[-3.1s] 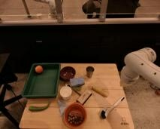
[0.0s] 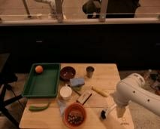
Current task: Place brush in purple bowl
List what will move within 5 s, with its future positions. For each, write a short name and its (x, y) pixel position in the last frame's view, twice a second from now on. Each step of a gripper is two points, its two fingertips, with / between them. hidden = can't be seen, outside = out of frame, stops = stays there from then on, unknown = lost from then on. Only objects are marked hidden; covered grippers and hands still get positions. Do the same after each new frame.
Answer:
white dish brush with black bristles: (112, 108) (112, 108) (112, 108) (112, 108) (112, 108) (112, 108) (113, 109) (113, 109) (114, 110) (114, 110) (115, 110)
robot's right gripper: (119, 116)/(110, 96) (114, 121)/(106, 101) (112, 124)/(103, 105) (112, 125)/(103, 105) (114, 123)/(105, 104) (114, 122)/(102, 104) (116, 118)/(104, 101) (119, 116)/(108, 98) (120, 115)/(110, 98) (120, 116)/(110, 99) (119, 119)/(108, 103)

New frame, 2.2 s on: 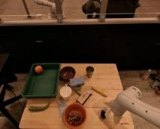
white dish brush with black bristles: (112, 108) (113, 109) (113, 109) (114, 109) (114, 110) (115, 110) (115, 110) (116, 111) (116, 111) (117, 112) (114, 110)
robot's right gripper: (114, 123)/(104, 104) (114, 120)/(102, 103) (117, 117)/(106, 99) (120, 115)/(109, 98) (121, 116)/(111, 99) (120, 118)/(109, 101) (119, 119)/(108, 103) (119, 120)/(108, 104) (117, 119)/(109, 107) (118, 119)/(110, 108) (116, 115)/(112, 110)

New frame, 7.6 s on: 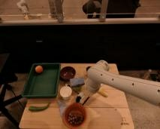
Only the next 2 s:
white dish brush with black bristles: (89, 92) (86, 87) (86, 86) (86, 83) (85, 81)
robot's right gripper: (88, 95)/(87, 94) (83, 90)/(83, 89) (84, 89)/(83, 88) (85, 87)/(84, 86) (83, 84)/(83, 83)

